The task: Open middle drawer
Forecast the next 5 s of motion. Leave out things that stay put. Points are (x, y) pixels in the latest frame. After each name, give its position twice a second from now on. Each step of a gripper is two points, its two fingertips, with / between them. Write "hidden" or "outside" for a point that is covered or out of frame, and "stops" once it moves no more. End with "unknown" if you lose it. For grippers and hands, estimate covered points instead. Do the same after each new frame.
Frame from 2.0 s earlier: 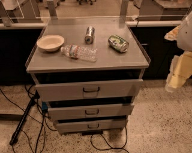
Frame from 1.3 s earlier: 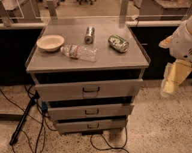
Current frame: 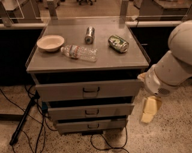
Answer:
robot gripper: (144, 124)/(138, 77) (139, 128)/(134, 83) (135, 132)/(130, 89) (128, 135)/(127, 92) (122, 138)/(123, 95) (117, 139)/(120, 98) (115, 138)/(119, 98) (113, 138)/(118, 100) (110, 136)/(117, 99) (107, 132)/(115, 98) (105, 129)/(112, 97)

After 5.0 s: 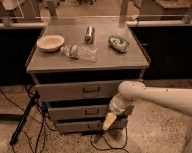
gray drawer with black handle: (91, 108) (91, 108) (91, 108) (91, 108) (91, 108) (91, 108) (91, 111) (91, 112) stops
robot gripper: (105, 129)/(112, 97) (103, 128)/(112, 98) (102, 126)/(111, 99) (101, 126)/(110, 100) (101, 126)/(110, 101) (101, 127)/(110, 102) (103, 129)/(111, 104) (110, 136)/(119, 108) (111, 137)/(120, 107) (109, 135)/(118, 106) (107, 133)/(116, 105)

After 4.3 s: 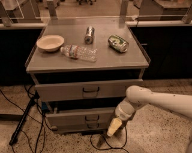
gray drawer with black handle: (91, 113) (91, 113) (91, 113) (91, 113) (91, 115) (92, 118) (92, 118) (92, 118) (92, 120) (92, 121) (92, 122)
robot gripper: (109, 135)/(118, 106) (108, 134)/(116, 105) (106, 132)/(115, 105) (105, 132)/(113, 106) (110, 137)/(116, 110) (114, 142)/(118, 114) (113, 142)/(116, 114) (112, 142)/(115, 114) (113, 145)/(116, 116) (116, 147)/(118, 118) (119, 149)/(120, 120)

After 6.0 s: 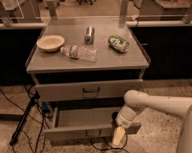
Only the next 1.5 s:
gray drawer with black handle: (92, 122) (92, 122) (92, 124) (92, 126)
robot gripper: (115, 146)/(117, 118) (116, 149)/(118, 120) (127, 151)/(124, 126) (138, 152)/(130, 132)

